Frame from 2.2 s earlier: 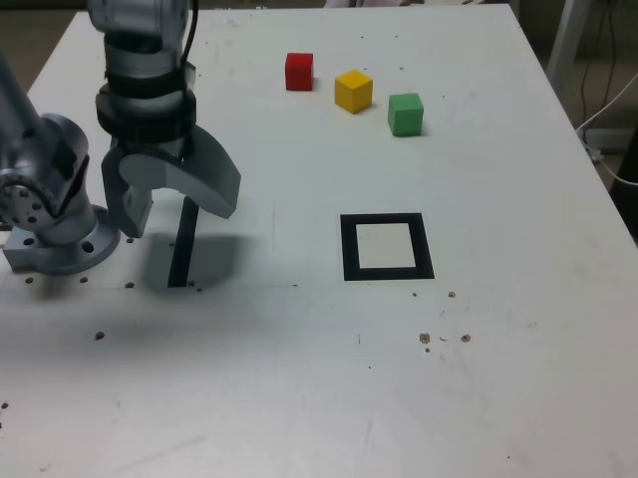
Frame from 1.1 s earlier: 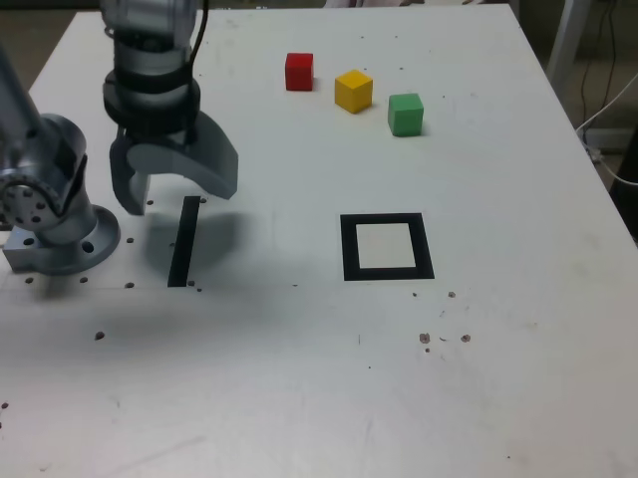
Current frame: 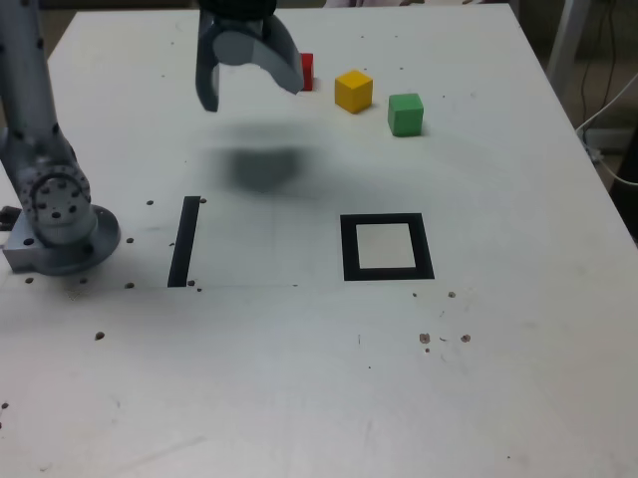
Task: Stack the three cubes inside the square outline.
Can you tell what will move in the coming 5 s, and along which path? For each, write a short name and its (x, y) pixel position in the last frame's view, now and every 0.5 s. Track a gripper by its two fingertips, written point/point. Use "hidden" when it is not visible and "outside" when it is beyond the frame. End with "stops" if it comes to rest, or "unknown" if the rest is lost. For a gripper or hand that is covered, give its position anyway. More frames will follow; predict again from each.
red cube: (299, 72) (299, 72) (299, 72) (299, 72) (298, 72) (290, 74) (286, 68) (291, 73) (304, 104) (329, 162) (354, 205)
gripper: (293, 112)/(217, 101) (312, 80)/(242, 68) (321, 80)/(256, 66) (324, 88)/(267, 75) (300, 85)/(276, 79) (297, 85)/(276, 80) (297, 85)/(277, 81) (303, 72)/(280, 68) (319, 117)/(293, 112) (345, 179)/(317, 174) (369, 222)/(340, 216)

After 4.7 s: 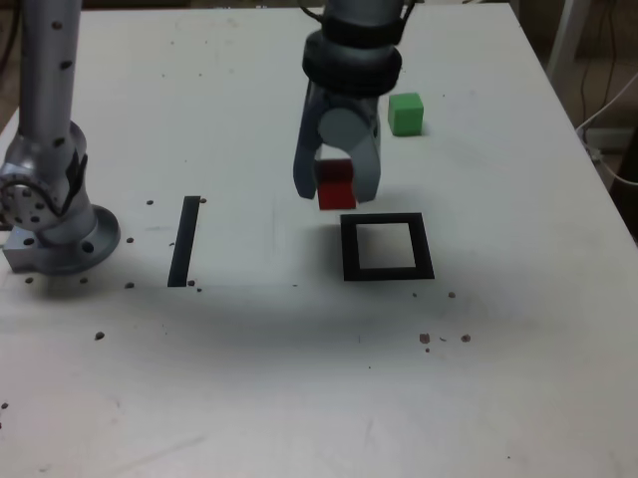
red cube: (336, 184) (366, 218) (375, 224) (383, 231) (387, 233) stops
gripper: (351, 198)/(323, 193) (380, 232)/(352, 227) (394, 243)/(366, 238) (441, 249)/(366, 235) (439, 248)/(355, 232) (406, 158)/(325, 150) (374, 94)/(307, 96) (379, 94)/(320, 93) (386, 100)/(337, 100) (365, 103)/(347, 103) (364, 104)/(345, 104)

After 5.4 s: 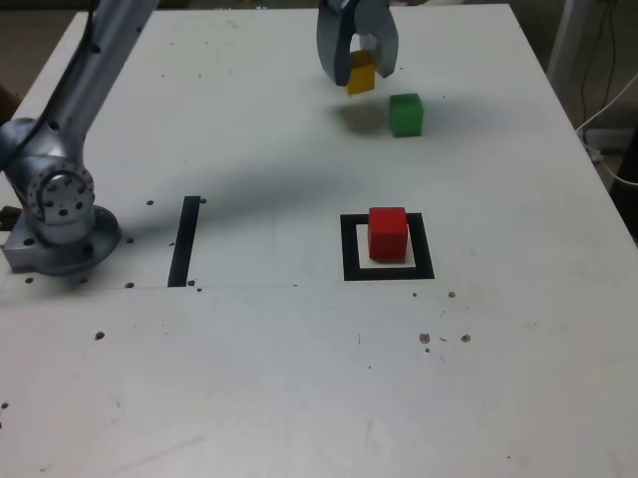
yellow cube: (358, 73) (364, 101) (369, 129) (375, 157) (381, 175) (386, 192) (391, 206) stops
gripper: (367, 86)/(347, 86) (377, 102)/(353, 100) (385, 136)/(358, 132) (387, 173)/(358, 168) (394, 202)/(365, 196) (402, 220)/(373, 213) (405, 225)/(373, 217) (454, 230)/(367, 209) (441, 169)/(356, 157) (428, 119)/(352, 109) (439, 115)/(369, 101)

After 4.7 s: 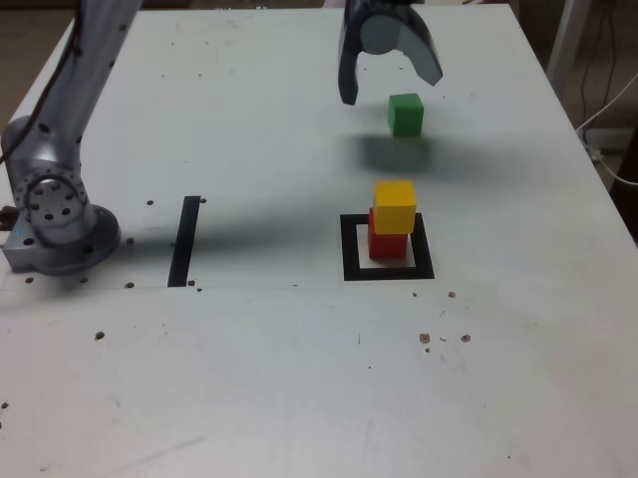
green cube: (406, 115) (406, 115) (406, 115) (402, 114) (397, 99) (399, 118) (400, 143) (391, 160) (388, 171) (394, 174) (395, 174)
gripper: (430, 109)/(357, 97) (445, 121)/(379, 108) (414, 140)/(387, 134) (409, 136)/(388, 131) (408, 126)/(387, 121) (416, 130)/(390, 125) (412, 175)/(383, 169) (400, 189)/(371, 183) (397, 203)/(368, 196) (432, 210)/(375, 198) (463, 213)/(370, 193)

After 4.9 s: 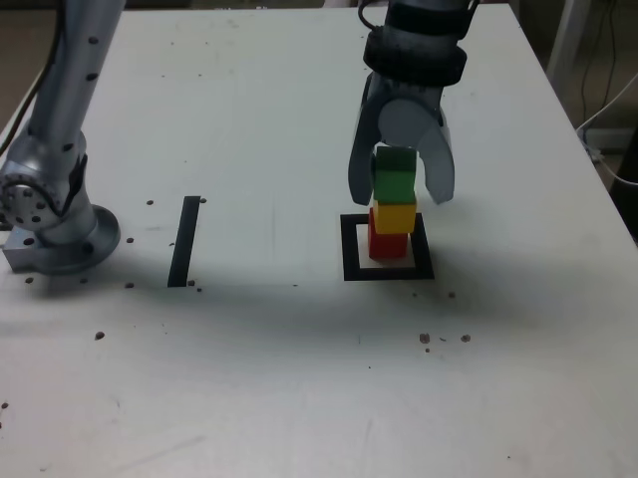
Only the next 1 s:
gripper: (462, 216)/(370, 195) (425, 163)/(328, 150) (316, 168)/(223, 156)

